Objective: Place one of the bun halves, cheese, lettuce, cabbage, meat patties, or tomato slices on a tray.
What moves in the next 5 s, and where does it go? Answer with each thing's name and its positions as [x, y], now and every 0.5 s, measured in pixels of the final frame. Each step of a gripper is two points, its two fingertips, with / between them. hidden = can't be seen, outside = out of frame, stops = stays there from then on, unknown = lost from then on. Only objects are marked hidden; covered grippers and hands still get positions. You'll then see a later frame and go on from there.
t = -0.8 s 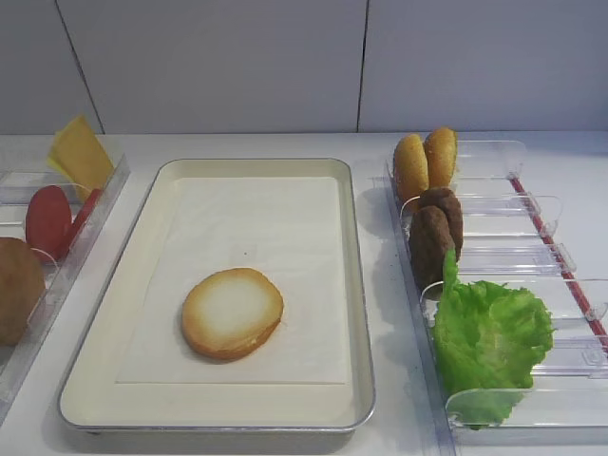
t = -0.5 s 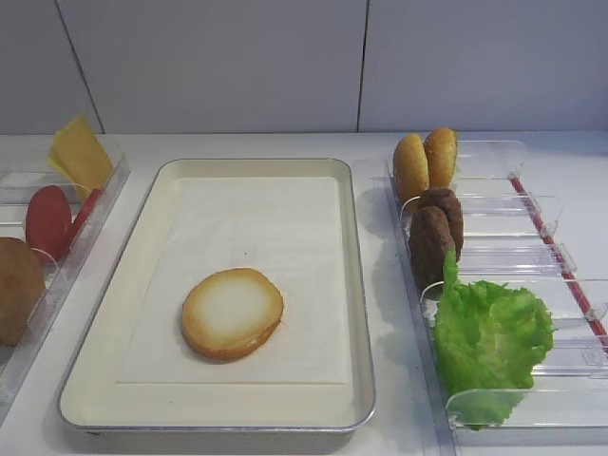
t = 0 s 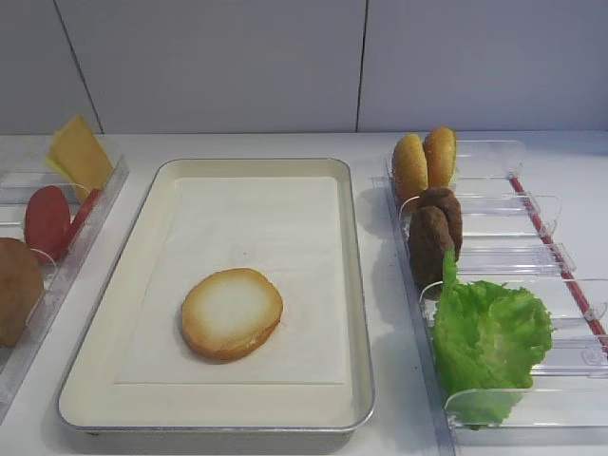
green lettuce leaf: [458, 321] [458, 321] [458, 321] [458, 321] [368, 301] [255, 276] [230, 283] [226, 299] [226, 308] [231, 307] [233, 307]
black robot gripper: outside outside outside [407, 313]/[477, 304] [336, 288]/[383, 279] [248, 255]/[265, 247] [234, 261]/[245, 252] [238, 277]/[250, 267] [240, 285]/[255, 276] [249, 253]/[299, 228] [315, 178]/[383, 151]

